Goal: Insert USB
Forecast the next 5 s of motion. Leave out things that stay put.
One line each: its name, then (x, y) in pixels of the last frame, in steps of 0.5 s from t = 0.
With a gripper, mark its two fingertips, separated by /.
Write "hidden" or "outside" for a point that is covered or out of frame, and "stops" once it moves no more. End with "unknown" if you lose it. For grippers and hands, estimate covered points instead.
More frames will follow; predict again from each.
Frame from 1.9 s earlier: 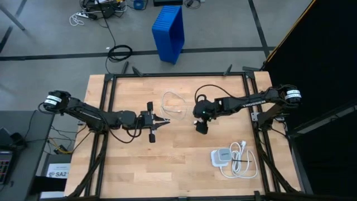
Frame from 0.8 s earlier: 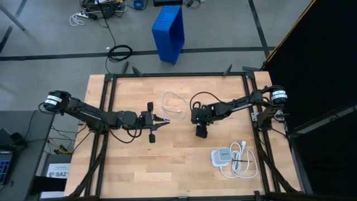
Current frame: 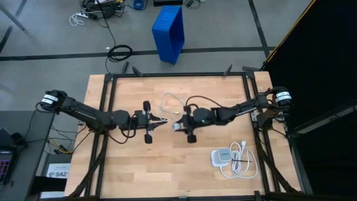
white USB cable: (170, 107) (163, 114) (164, 114) (165, 114) (165, 113) (165, 113) stops
small white USB charger: (177, 127) (172, 128) (171, 127) (170, 126) (170, 125) (169, 124) (169, 122) stops
robot's right gripper: (175, 130)/(174, 125) (170, 131)/(169, 126) (167, 130)/(167, 126) (167, 129)/(166, 124) (166, 128)/(166, 123) (166, 126)/(166, 122) (165, 123)/(166, 119) stops

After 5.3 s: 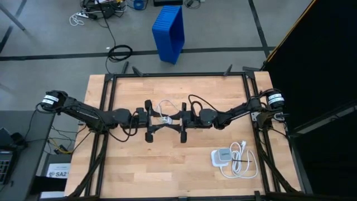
white USB cable: (166, 110) (166, 109) (166, 111) (166, 110) (166, 109) (166, 109) (166, 110) (166, 110) (168, 109) (170, 109) (181, 103)
small white USB charger: (168, 120) (168, 118) (168, 122) (168, 121) (168, 119) (168, 117) (168, 122) (168, 121) (169, 127) (174, 128) (178, 122)
robot's left gripper: (168, 117)/(169, 124) (165, 116)/(165, 126) (163, 112)/(164, 122) (165, 118)/(165, 119) (167, 118)/(167, 118) (161, 109)/(162, 111) (158, 111)/(160, 115) (163, 119)/(163, 123) (167, 105)/(168, 109) (156, 96)/(158, 99) (158, 99)/(160, 102)
robot's right gripper: (165, 122)/(165, 118) (165, 121)/(165, 117) (165, 125)/(165, 120) (165, 124)/(165, 120) (165, 123)/(165, 118) (165, 124)/(165, 119) (166, 125)/(166, 121) (166, 126)/(165, 121) (167, 131)/(166, 127) (175, 132)/(175, 129) (179, 123)/(180, 120)

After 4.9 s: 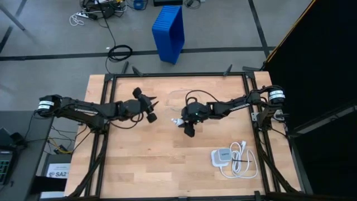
white and gray corded power strip: (229, 159) (229, 159) (229, 159) (229, 159) (229, 159) (229, 159) (229, 159) (228, 158) (222, 155) stops
robot's left gripper: (157, 98)/(159, 101) (158, 100)/(159, 103) (158, 100)/(159, 103) (157, 101)/(159, 104) (158, 102)/(159, 105) (159, 103)/(160, 106) (160, 104)/(162, 108) stops
robot's right gripper: (179, 125)/(179, 122) (174, 124)/(175, 120) (173, 124)/(174, 118) (183, 135)/(183, 125) (206, 159)/(206, 147) (219, 158)/(221, 144) (223, 164)/(225, 150) (225, 159)/(226, 147) (221, 153)/(222, 150) (224, 155)/(224, 145) (220, 149)/(219, 138)

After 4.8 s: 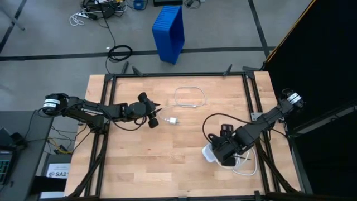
white and gray corded power strip: (222, 155) (221, 154) (221, 154) (221, 154) (221, 154) (221, 154) (221, 153) (220, 153) (220, 153) (217, 149) (212, 141)
robot's right gripper: (221, 152)/(221, 141) (222, 149)/(221, 139) (228, 143)/(227, 133) (218, 142)/(216, 132) (211, 151)/(207, 140) (217, 153)/(212, 142) (213, 150)/(209, 139) (212, 154)/(208, 139) (214, 154)/(210, 139) (209, 152)/(206, 141) (201, 131)/(201, 120)

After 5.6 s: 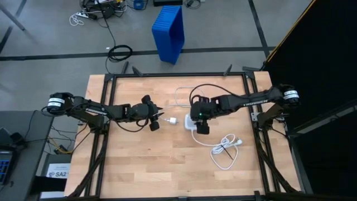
white USB cable: (185, 102) (185, 102) (185, 102) (185, 102) (185, 102) (185, 102) (185, 102) (183, 102) (179, 103) (177, 103) (176, 104)
robot's left gripper: (163, 109)/(164, 112) (163, 109)/(164, 112) (163, 109)/(164, 112) (161, 108)/(163, 111) (160, 107)/(161, 110) (160, 107)/(161, 110) (160, 107)/(161, 110) (160, 107)/(161, 110) (159, 106)/(160, 110) (151, 114)/(151, 118) (151, 117)/(151, 121)
robot's right gripper: (195, 123)/(195, 113) (192, 127)/(193, 115) (189, 124)/(190, 111) (178, 124)/(179, 114) (172, 119)/(172, 110) (174, 122)/(174, 113) (174, 127)/(174, 119) (173, 125)/(174, 121) (164, 123)/(164, 119) (163, 120)/(163, 116) (169, 121)/(169, 117)

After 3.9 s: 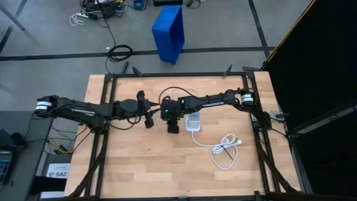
robot's left gripper: (160, 105)/(161, 108) (151, 113)/(151, 118) (151, 116)/(151, 120) (161, 118)/(161, 124) (166, 118)/(166, 130) (166, 116)/(166, 128) (159, 120)/(159, 130) (167, 117)/(167, 127) (170, 118)/(170, 129) stops

